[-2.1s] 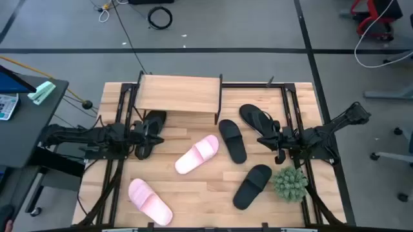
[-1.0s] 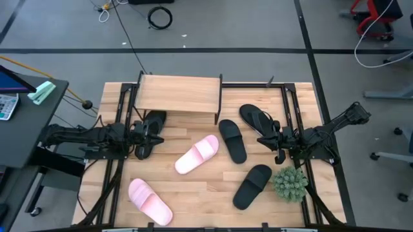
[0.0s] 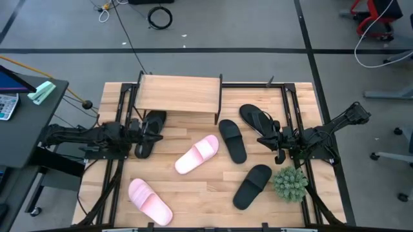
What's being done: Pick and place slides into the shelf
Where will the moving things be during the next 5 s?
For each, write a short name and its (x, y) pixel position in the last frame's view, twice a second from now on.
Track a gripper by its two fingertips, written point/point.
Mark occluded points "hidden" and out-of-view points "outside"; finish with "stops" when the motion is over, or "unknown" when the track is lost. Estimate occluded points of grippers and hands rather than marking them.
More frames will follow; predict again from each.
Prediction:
black slide sandal: (232, 140) (232, 140) (232, 140) (232, 140) (232, 140) (231, 142) (229, 145) (227, 148) (216, 119) (205, 90) (207, 87)
robot's right gripper: (257, 141)/(257, 140) (258, 139)/(258, 138) (274, 155)/(273, 154) (236, 144)/(236, 141) (229, 149)/(228, 144) (229, 139)/(229, 132) (230, 133)/(230, 130) (226, 140)/(226, 140) (212, 130)/(212, 130) (207, 82)/(207, 82) (209, 80)/(209, 80)

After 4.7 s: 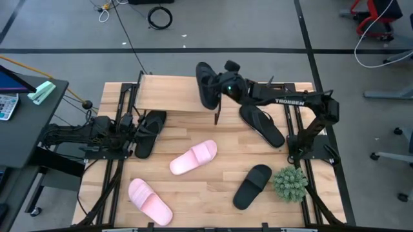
black slide sandal: (208, 85) (207, 88) (212, 86) (214, 88) stops
black slide sandal: (252, 186) (252, 186) (252, 186) (252, 186) (252, 186) (252, 186) (252, 186) (252, 186) (252, 186) (257, 175) (262, 168)
robot's right gripper: (210, 76)/(210, 76) (210, 80)/(210, 79) (214, 78)/(215, 78) (217, 79)/(217, 78) (215, 82)/(217, 77) (210, 81)/(212, 75) (229, 140)/(231, 135) (253, 178)/(256, 173) (248, 183)/(252, 178) (256, 170)/(259, 165) (261, 161)/(264, 156)

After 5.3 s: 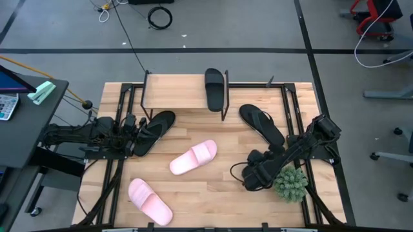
black slide sandal: (265, 166) (233, 148) (202, 129) (196, 110) (196, 90) (197, 86) (199, 87) stops
robot's right gripper: (265, 157)/(266, 155) (230, 156)/(230, 156) (200, 122)/(200, 122) (191, 79)/(191, 78) (191, 76)/(191, 76) (196, 79)/(196, 77) (202, 80)/(202, 77) (209, 88)/(210, 85) (203, 153)/(202, 151) (197, 166)/(196, 162) (191, 164)/(190, 157)

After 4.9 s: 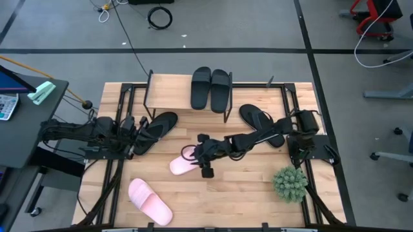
pink slide sandal: (194, 157) (199, 155) (212, 157) (212, 157) (221, 160) (223, 162) (224, 162) (219, 159) (210, 152) (201, 146) (191, 122)
robot's right gripper: (190, 165)/(190, 157) (199, 156)/(199, 149) (219, 159)/(219, 151) (204, 173)/(204, 165) (221, 172)/(222, 166) (227, 162)/(229, 156) (222, 160)/(223, 155) (225, 159)/(226, 154) (228, 153)/(229, 150) (207, 159)/(207, 159) (186, 92)/(186, 91)

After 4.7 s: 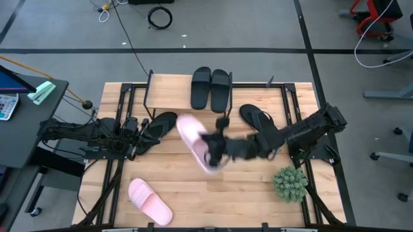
pink slide sandal: (197, 143) (186, 109) (178, 82) (180, 83) (181, 85) (181, 85) (181, 87) stops
robot's left gripper: (160, 142)/(160, 143) (150, 134)/(150, 134) (150, 134)/(150, 135) (152, 135)/(152, 136) (152, 135)/(152, 136) (152, 135)/(152, 136) (152, 135)/(152, 136) (152, 135)/(152, 136) (162, 145)/(162, 146) (165, 175)/(165, 175) (167, 193)/(167, 193)
robot's right gripper: (198, 134)/(198, 134) (183, 74)/(184, 74) (182, 70)/(182, 70) (184, 73)/(184, 72) (183, 77)/(184, 73) (180, 78)/(182, 73) (181, 80)/(183, 75) (184, 84)/(186, 79) (193, 101)/(194, 96) (200, 122)/(201, 117) (204, 128)/(205, 123)

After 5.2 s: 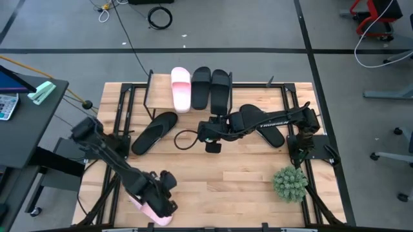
pink slide sandal: (150, 202) (150, 202) (150, 202) (150, 202) (150, 202) (150, 202) (150, 201) (161, 204) (180, 174) (174, 136) (162, 97)
robot's left gripper: (169, 197)/(169, 197) (158, 200)/(159, 202) (155, 198)/(155, 198) (140, 197)/(140, 198) (139, 202)/(142, 205) (142, 197)/(151, 202) (141, 193)/(146, 196) (152, 196)/(152, 197) (176, 168)/(177, 169) (174, 102)/(175, 102) (162, 80)/(163, 80)
robot's right gripper: (207, 130)/(208, 125) (212, 133)/(212, 128) (212, 133)/(212, 128) (212, 133)/(212, 128) (211, 133)/(212, 128) (211, 133)/(212, 128) (211, 133)/(212, 128) (222, 136)/(223, 131) (231, 156)/(231, 150) (241, 163)/(242, 157) (241, 166)/(243, 161)

